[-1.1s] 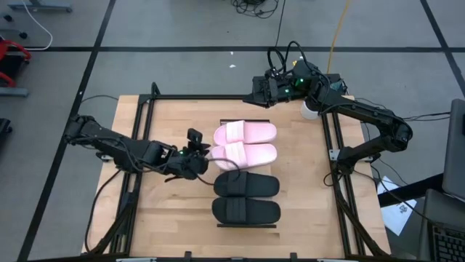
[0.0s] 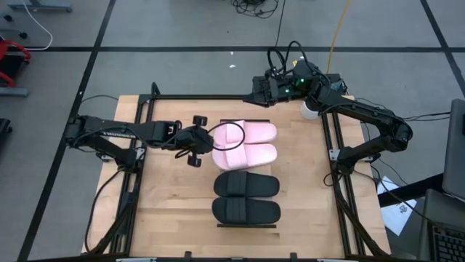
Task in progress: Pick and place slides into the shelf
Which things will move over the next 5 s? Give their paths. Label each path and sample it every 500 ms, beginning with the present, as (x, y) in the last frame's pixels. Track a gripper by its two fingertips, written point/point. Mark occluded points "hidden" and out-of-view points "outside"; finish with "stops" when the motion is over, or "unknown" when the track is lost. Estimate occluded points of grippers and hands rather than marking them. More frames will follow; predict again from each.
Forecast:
robot's left gripper: (211, 138)/(211, 143) (213, 138)/(213, 143) (214, 137)/(213, 142) (214, 132)/(213, 137) (199, 115)/(200, 120) (170, 115)/(172, 120) (156, 124)/(157, 128) (166, 135)/(167, 139) (165, 138)/(166, 141) (177, 143)/(178, 146) (174, 144)/(176, 147)
robot's right gripper: (244, 97)/(243, 99) (244, 96)/(243, 98) (244, 96)/(243, 97) (244, 95)/(243, 97) (246, 94)/(244, 95) (278, 100)/(272, 96) (310, 112)/(308, 106) (309, 128)/(308, 123) (324, 125)/(324, 121) (308, 127)/(309, 123) (303, 134)/(304, 129)

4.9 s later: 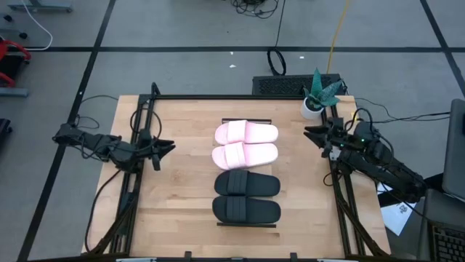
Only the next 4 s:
robot's left gripper: (175, 143)/(176, 147) (174, 147)/(176, 150) (173, 147)/(174, 151) (174, 148)/(175, 152) (176, 150)/(177, 154) (177, 155)/(178, 159) stops
robot's right gripper: (304, 132)/(304, 128) (296, 137)/(297, 133) (296, 138)/(298, 134) (295, 142)/(297, 137) (292, 142)/(293, 137) (292, 140)/(293, 135) (295, 135)/(296, 130) (292, 138)/(293, 133) (291, 138)/(292, 133)

